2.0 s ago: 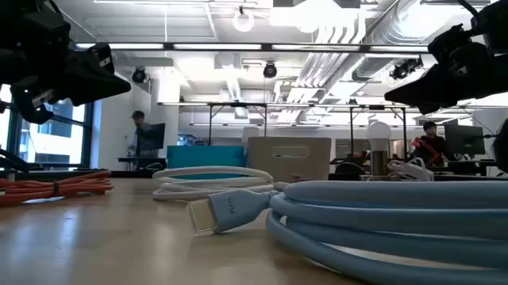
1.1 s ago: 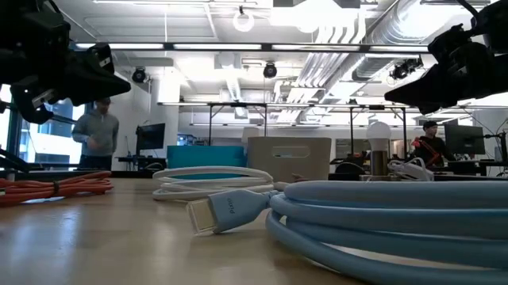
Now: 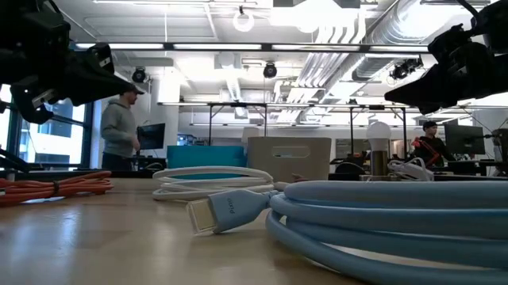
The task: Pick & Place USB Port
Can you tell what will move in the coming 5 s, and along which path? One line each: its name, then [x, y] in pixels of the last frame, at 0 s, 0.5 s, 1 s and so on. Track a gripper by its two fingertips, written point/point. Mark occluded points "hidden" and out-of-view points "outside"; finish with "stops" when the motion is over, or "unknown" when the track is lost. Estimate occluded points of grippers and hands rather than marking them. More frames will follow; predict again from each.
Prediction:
robot's left gripper: [125, 94]/[125, 94] [123, 92]/[123, 92] [127, 95]/[127, 95] [135, 98]/[135, 98] [128, 98]/[128, 98] [119, 124]/[119, 124] [128, 106]/[119, 105] [136, 112]/[116, 111] [138, 111]/[118, 112] [142, 111]/[123, 115] [142, 111]/[123, 115]
robot's right gripper: [386, 99]/[386, 99] [384, 72]/[384, 72] [383, 74]/[383, 74] [376, 74]/[376, 75] [352, 67]/[350, 69] [355, 86]/[353, 86] [364, 99]/[360, 101] [354, 134]/[350, 135] [360, 164]/[357, 163] [368, 168]/[363, 169] [373, 178]/[368, 180]

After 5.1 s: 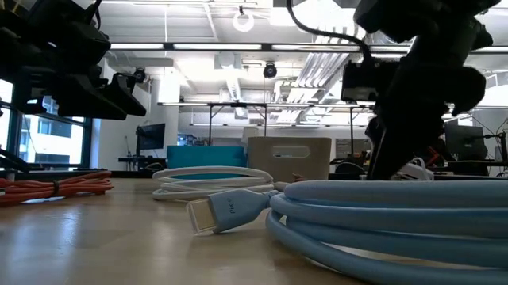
dark red coiled cable: [327, 184] [327, 184] [324, 180] [289, 66] [252, 19] [237, 20] [238, 21] [240, 21] [234, 35] [207, 70] [202, 118]
robot's left gripper: [142, 111]/[123, 115] [142, 111]/[123, 114] [143, 108]/[125, 110] [155, 43]/[137, 40] [169, 16]/[153, 10] outside outside outside [225, 6]/[224, 6] [206, 66]/[205, 66] [205, 114]/[204, 114]
robot's right gripper: [374, 186]/[369, 187] [363, 199]/[361, 199] [348, 189]/[348, 189] [291, 71]/[291, 71] [246, 19]/[246, 19] [229, 13]/[229, 13] [229, 14]/[229, 15] [230, 17]/[230, 18] [243, 24]/[252, 22] [249, 26]/[260, 22] [247, 23]/[257, 20]

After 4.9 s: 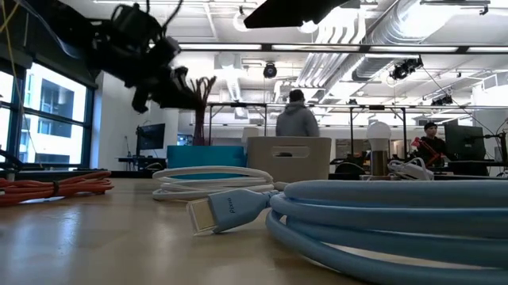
dark red coiled cable: [202, 116] [202, 126] [203, 131] [202, 133] [198, 132] [199, 134] [218, 140] [227, 152] stops
robot's left gripper: [203, 108]/[203, 108] [204, 122]/[203, 122] [207, 120]/[200, 126] [208, 118]/[203, 125] [207, 138]/[201, 145] [208, 143]/[201, 149] [227, 120]/[220, 127] [219, 118]/[210, 124] [186, 78]/[175, 83] [135, 66]/[120, 66] [111, 68]/[90, 64]
robot's right gripper: [247, 23]/[257, 20] [247, 23]/[256, 20] [247, 23]/[256, 20] [247, 23]/[256, 20] [248, 26]/[257, 23] [248, 27]/[257, 24] [249, 28]/[258, 25] [249, 31]/[258, 27] [259, 43]/[264, 36] [262, 36]/[265, 28] [282, 44]/[283, 35]

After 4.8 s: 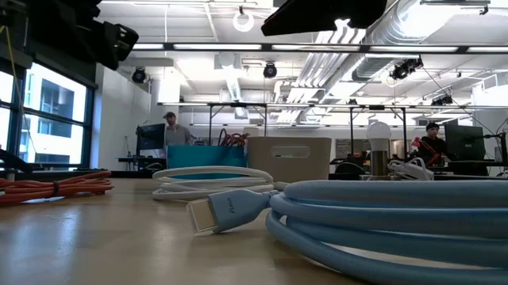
white coiled cable: [216, 184] [216, 184] [216, 184] [216, 184] [216, 184] [216, 184] [216, 184] [216, 184] [223, 181] [230, 171] [224, 125]
robot's left gripper: [113, 68]/[92, 63] [124, 59]/[104, 56] [142, 46]/[126, 46] [145, 46]/[130, 47] [142, 95]/[123, 98] [154, 125]/[130, 135] [160, 143]/[135, 154] [162, 149]/[137, 160] [174, 179]/[158, 186] [180, 162]/[179, 163] [166, 69]/[165, 69]
robot's right gripper: [266, 31]/[268, 25] [298, 71]/[292, 69] [291, 86]/[283, 92] [284, 104]/[274, 107] [279, 95]/[269, 100] [278, 92]/[268, 98] [278, 89]/[268, 96] [277, 88]/[267, 95] [275, 86]/[266, 94] [279, 84]/[268, 92] [278, 70]/[265, 78]

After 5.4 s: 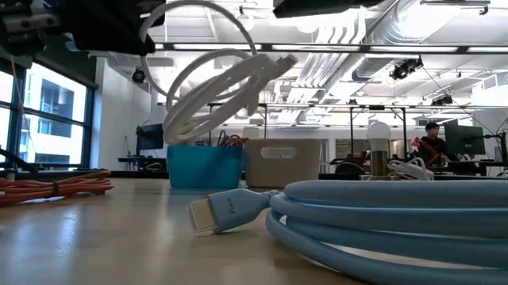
white coiled cable: [217, 82] [221, 62] [216, 41] [212, 37] [208, 34] [205, 30] [215, 28] [246, 30] [272, 40] [275, 83] [278, 120]
robot's left gripper: [150, 48]/[149, 49] [148, 25]/[147, 25] outside outside outside outside outside [157, 9]/[139, 11] [154, 15]/[135, 17] stops
robot's right gripper: [287, 7]/[277, 13] [284, 16]/[276, 13] [302, 25]/[289, 18] [283, 22]/[273, 16] [265, 18]/[253, 17] [246, 19]/[244, 19] [250, 32]/[249, 31] [285, 17]/[285, 16] [295, 39]/[296, 39] [292, 75]/[293, 75] [294, 114]/[295, 114]

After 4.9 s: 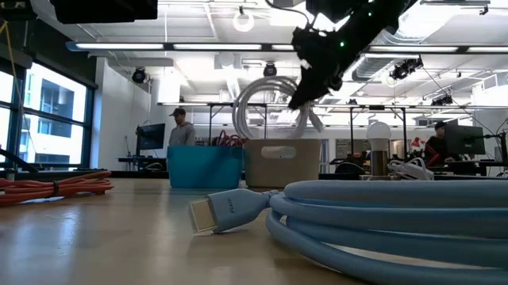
white coiled cable: [274, 113] [294, 131] [304, 135] [308, 136] [313, 136] stops
grey plastic bin: [283, 163] [292, 163] [301, 163] [307, 163] [313, 163] stops
robot's left gripper: [154, 15]/[134, 17] [153, 18]/[133, 20] [153, 18]/[133, 20] [152, 17]/[132, 19] [152, 19]/[132, 21] [146, 37]/[126, 39] [102, 93]/[82, 87] [81, 111]/[67, 100] [61, 146]/[55, 137] [47, 167]/[45, 161] [70, 192]/[71, 186]
robot's right gripper: [291, 107]/[293, 108] [311, 124]/[312, 124] [332, 132]/[332, 132] [334, 133]/[332, 132] [328, 106]/[325, 99] [350, 15]/[337, 29] outside/[349, 15] outside/[347, 14] outside/[350, 11] outside/[351, 11] outside/[357, 10]

